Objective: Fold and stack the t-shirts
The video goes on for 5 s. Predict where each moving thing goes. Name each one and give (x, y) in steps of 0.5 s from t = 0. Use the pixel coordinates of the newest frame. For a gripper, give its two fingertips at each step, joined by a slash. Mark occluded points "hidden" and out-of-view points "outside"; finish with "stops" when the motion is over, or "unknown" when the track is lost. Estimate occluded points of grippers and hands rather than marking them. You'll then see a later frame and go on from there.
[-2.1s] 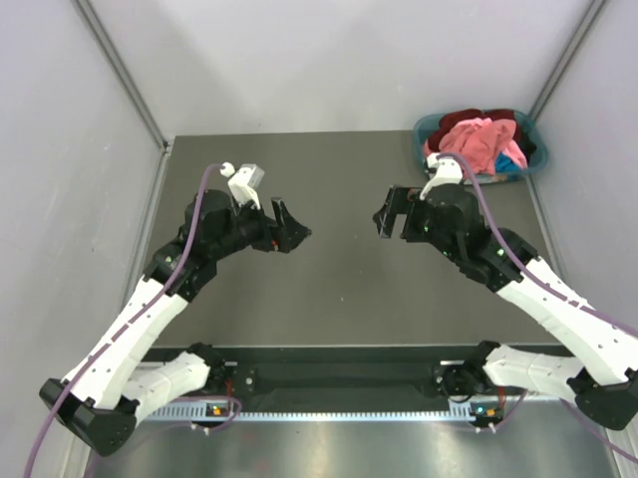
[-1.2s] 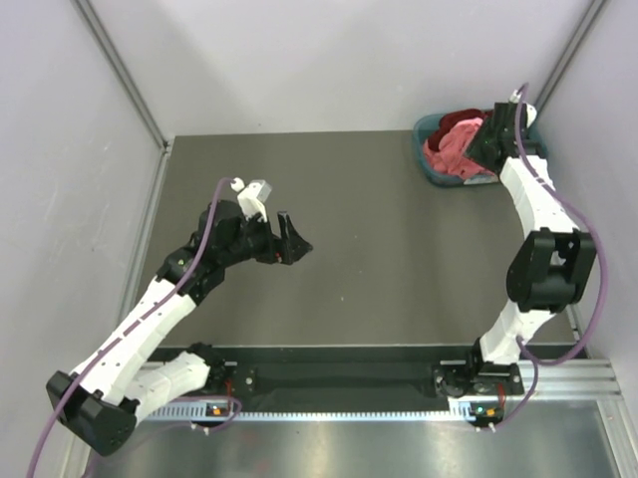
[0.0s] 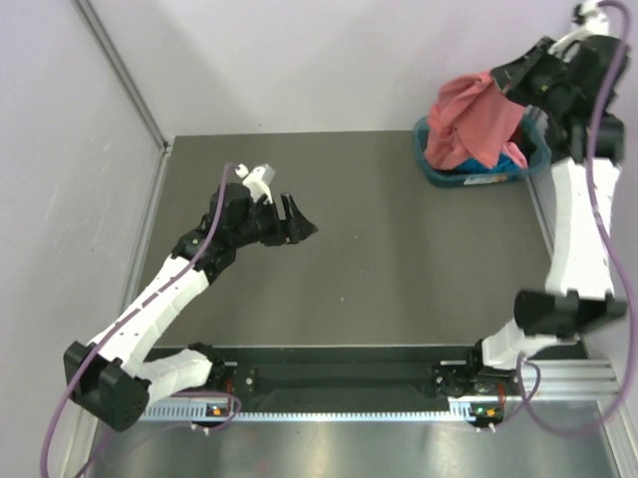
coral red t-shirt: (473, 122) (411, 242) (385, 286) (385, 286) (385, 286) (385, 286) (383, 284) (377, 278) (335, 239) (347, 270) (349, 271)
robot's left gripper: (295, 230)/(316, 228) (281, 224)/(301, 219) (302, 249)/(315, 244) (308, 251)/(321, 246) (302, 254)/(314, 248) (292, 245)/(304, 240) (292, 249)/(305, 244) (282, 245)/(294, 238) (249, 219)/(260, 210) (265, 257)/(277, 249) (263, 268)/(275, 258)
robot's right gripper: (491, 73)/(491, 73) (394, 226)/(394, 226) (407, 244)/(424, 246) (369, 192)/(385, 191) (362, 201)/(374, 200) (352, 186)/(359, 185) (369, 214)/(379, 212) (346, 195)/(346, 195) (386, 169)/(386, 169) (417, 261)/(427, 262) (365, 271)/(377, 269)

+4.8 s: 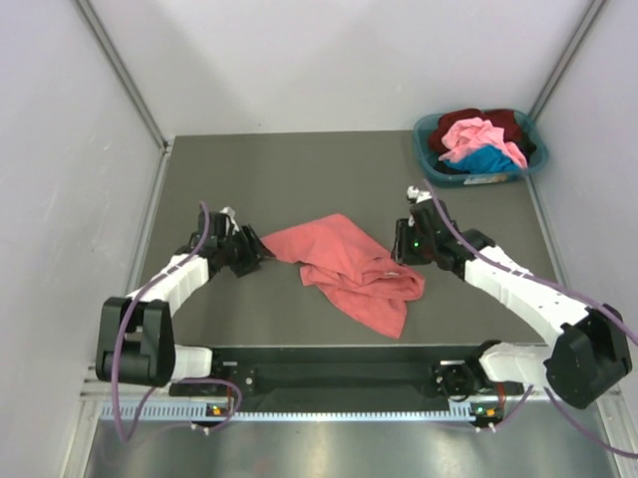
coral red t-shirt: (349, 271) (349, 271) (349, 271) (349, 270) (294, 212) (272, 185) (289, 219) (297, 235) stops
robot's left gripper: (262, 266)/(275, 257) (263, 261)/(275, 251) (256, 254)/(268, 244) (265, 248)/(265, 248) (223, 138)/(223, 138) (235, 140)/(235, 140) (325, 262)/(325, 262) (352, 245)/(352, 245) (350, 238)/(353, 236) (288, 211)/(298, 202) (277, 206)/(288, 198)
robot's right gripper: (394, 255)/(404, 255) (353, 279)/(365, 276) (353, 272)/(365, 268) (353, 272)/(363, 269) (305, 170)/(305, 170) (358, 185)/(358, 185) (395, 233)/(407, 231) (352, 262)/(368, 250) (351, 256)/(364, 248) (361, 254)/(372, 248) (362, 261)/(375, 252)

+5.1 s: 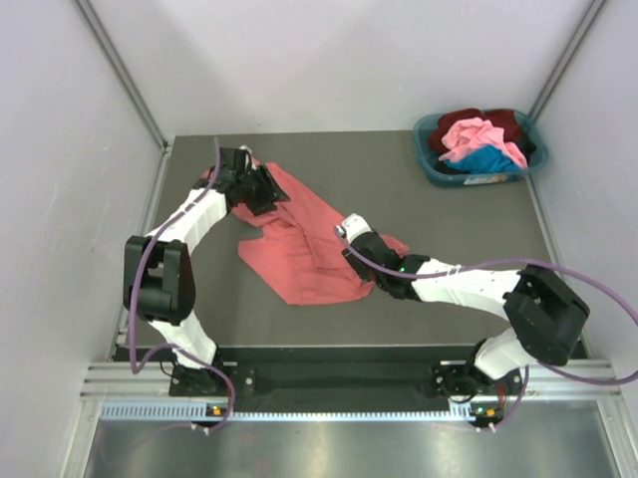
coral red t-shirt: (298, 235) (298, 235) (298, 235) (298, 235) (302, 236) (302, 242) (301, 242) (301, 242) (307, 241) (317, 234) (318, 173)
robot's left gripper: (277, 207)/(288, 199) (269, 200)/(280, 191) (251, 170)/(260, 163) (256, 168)/(259, 166) (257, 167)/(257, 167) (254, 261)/(261, 253) (230, 254)/(235, 245) (234, 259)/(239, 252) (231, 250)/(231, 250) (169, 160)/(169, 160) (118, 51)/(118, 51)
robot's right gripper: (363, 263)/(374, 254) (374, 257)/(376, 255) (373, 249)/(373, 249) (367, 256)/(367, 256) (399, 221)/(399, 221) (414, 265)/(414, 265) (407, 267)/(407, 267) (406, 268)/(406, 268) (406, 267)/(406, 267) (434, 201)/(434, 201) (504, 67)/(504, 67)

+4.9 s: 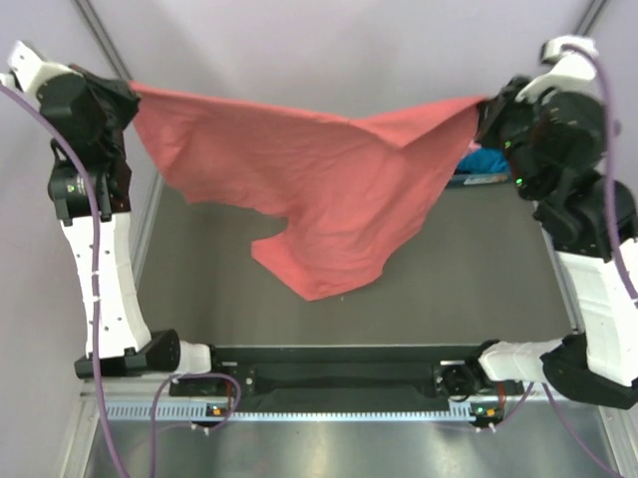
coral red t-shirt: (315, 176) (325, 165) (363, 177) (332, 255) (305, 193) (355, 143) (353, 148) (326, 155) (335, 100) (320, 139) (318, 191)
robot's left gripper: (122, 82)/(122, 82) (145, 45)/(145, 45) (94, 80)/(94, 80) (136, 78)/(136, 78) (173, 75)/(173, 75) (148, 69)/(148, 69) (96, 68)/(96, 68) (166, 68)/(166, 68) (153, 34)/(153, 34) (165, 123)/(165, 123) (174, 208)/(174, 208)
robot's right gripper: (484, 101)/(484, 101) (511, 34)/(511, 34) outside (547, 89)/(547, 89) (426, 39)/(426, 39) (517, 36)/(517, 36) outside (452, 33)/(452, 33) outside (434, 128)/(434, 128) (435, 224)/(435, 224)

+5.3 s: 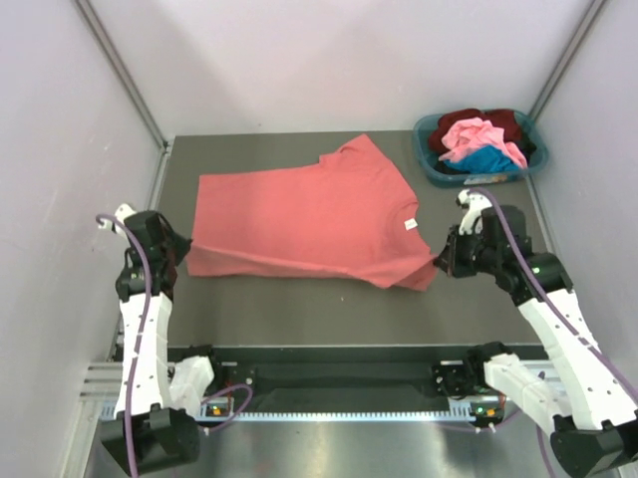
coral red t-shirt: (317, 219) (314, 210) (311, 201) (313, 221) (311, 235) (313, 234) (317, 223) (319, 220) (320, 212) (343, 178) (325, 251)
robot's left gripper: (183, 240)/(183, 240) (173, 240)/(173, 240) (142, 213)/(142, 213) (148, 267)/(148, 267) (163, 273)/(163, 273) (166, 270)/(166, 270) (166, 262)/(166, 262) (148, 236)/(148, 236) (154, 183)/(154, 183) (71, 119)/(71, 119) outside
robot's right gripper: (436, 261)/(436, 261) (437, 241)/(437, 241) (444, 198)/(444, 198) (464, 255)/(464, 255) (420, 252)/(420, 252) (428, 220)/(428, 220) (463, 209)/(463, 209) (458, 238)/(458, 238) (448, 166)/(448, 166) (573, 115)/(573, 115) outside

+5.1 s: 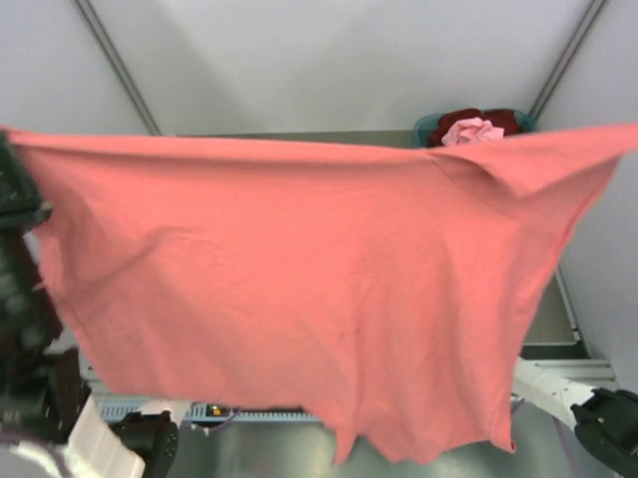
coral red t-shirt: (317, 281) (320, 247) (318, 219) (315, 212) (315, 216) (315, 221) (315, 225) (315, 225) (315, 225) (318, 229) (324, 236)
robot's left gripper: outside (182, 162)/(182, 162) (186, 149)/(186, 149) (187, 152)/(187, 152) (186, 155)/(186, 155) (190, 184)/(190, 184) (198, 209)/(198, 209) (197, 221)/(200, 219) (197, 231)/(203, 227) (197, 244)/(201, 240) (180, 247)/(184, 243)
robot's right gripper: outside (430, 89)/(430, 89) (392, 102)/(392, 102) (399, 113)/(399, 113) (407, 129)/(407, 129) (412, 156)/(412, 156) (412, 180)/(412, 180) (409, 192)/(415, 190) (411, 213)/(425, 213) (415, 237)/(418, 237) (423, 267)/(427, 268)

